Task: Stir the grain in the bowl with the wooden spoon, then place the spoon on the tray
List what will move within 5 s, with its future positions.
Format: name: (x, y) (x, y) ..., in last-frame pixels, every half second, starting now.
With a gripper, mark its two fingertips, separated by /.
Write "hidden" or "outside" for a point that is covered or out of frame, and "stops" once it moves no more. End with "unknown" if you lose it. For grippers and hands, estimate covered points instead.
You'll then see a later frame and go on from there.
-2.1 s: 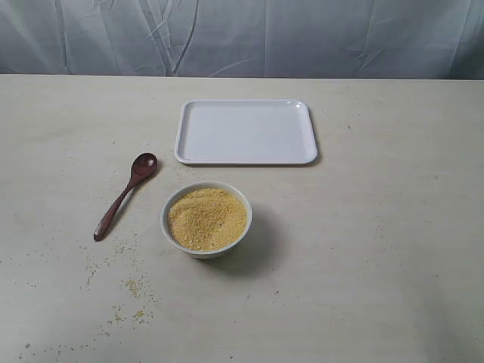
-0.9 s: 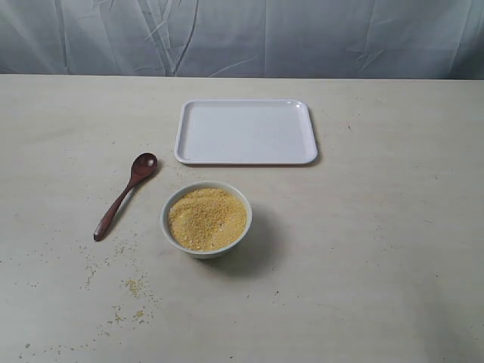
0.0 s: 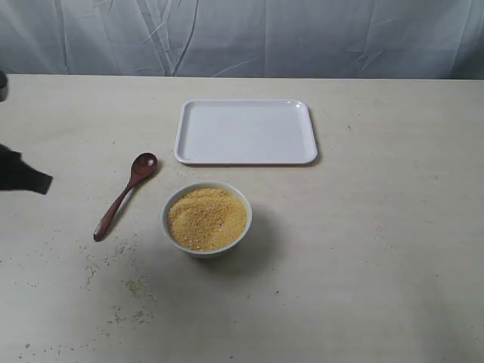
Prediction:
dark wooden spoon: (127, 193) (127, 193) (127, 193) (128, 193) (147, 193) (180, 192) (179, 203) (179, 209) stops
robot's left gripper: (12, 174)/(12, 174) (98, 192)/(112, 198) (105, 191)/(131, 203) (115, 202)/(123, 206) (109, 165)/(116, 171) (159, 179)/(159, 189) (158, 195)/(156, 205) (156, 184)/(151, 211) (129, 128)/(141, 133) (80, 197)/(105, 173) (112, 240)/(134, 204)

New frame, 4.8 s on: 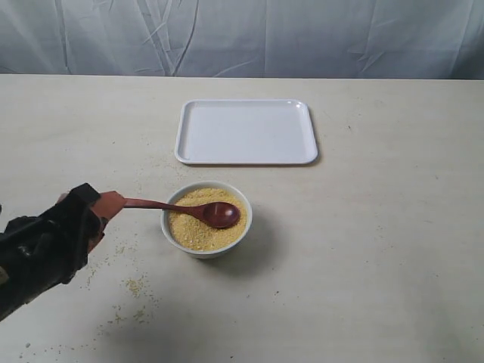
dark wooden spoon: (180, 210) (180, 210) (180, 210) (180, 209) (183, 205) (192, 192) (207, 161) (202, 159) (196, 177) (199, 171) (191, 156)
robot's left gripper: (100, 229)/(121, 197) (128, 234)/(151, 198) (139, 211)/(158, 176) (142, 203)/(153, 181) (147, 185)/(150, 179) (167, 154)/(170, 149) (202, 116)/(207, 115) (211, 133)/(218, 135) (206, 150)/(212, 152) (212, 142)/(218, 143) (204, 112)/(210, 114)

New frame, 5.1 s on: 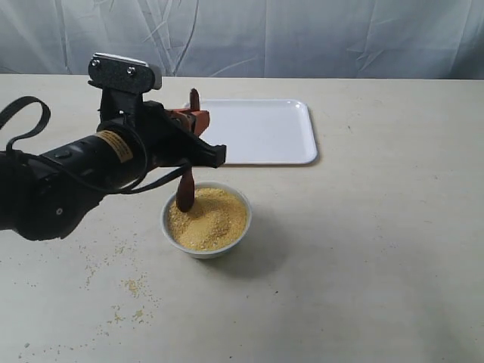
dark wooden spoon: (189, 153) (203, 174) (206, 136) (208, 175) (196, 172) (184, 170) (188, 176) (187, 160) (203, 65) (242, 99) (228, 115)
robot's left gripper: (202, 117)/(209, 119) (217, 139)/(223, 141) (212, 96)/(218, 97) (214, 140)/(220, 141) (204, 117)/(210, 118) (192, 135)/(198, 135) (193, 142)/(199, 141) (199, 121)/(206, 122) (193, 21)/(199, 18) (218, 81)/(220, 76) (209, 102)/(217, 81)

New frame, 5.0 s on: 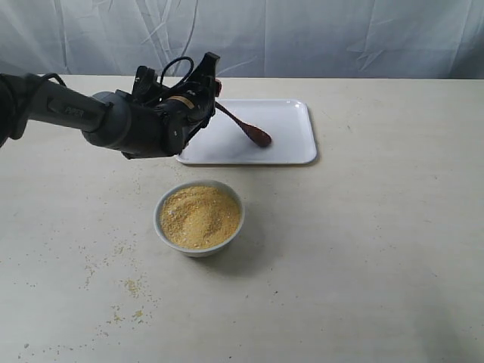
dark wooden spoon: (228, 115) (226, 126) (205, 131) (203, 135) stops
robot's left gripper: (209, 102)/(217, 81) (199, 121)/(215, 93) (169, 135)/(196, 116) (151, 108)/(155, 108) (84, 112)/(84, 112) outside outside outside outside outside outside

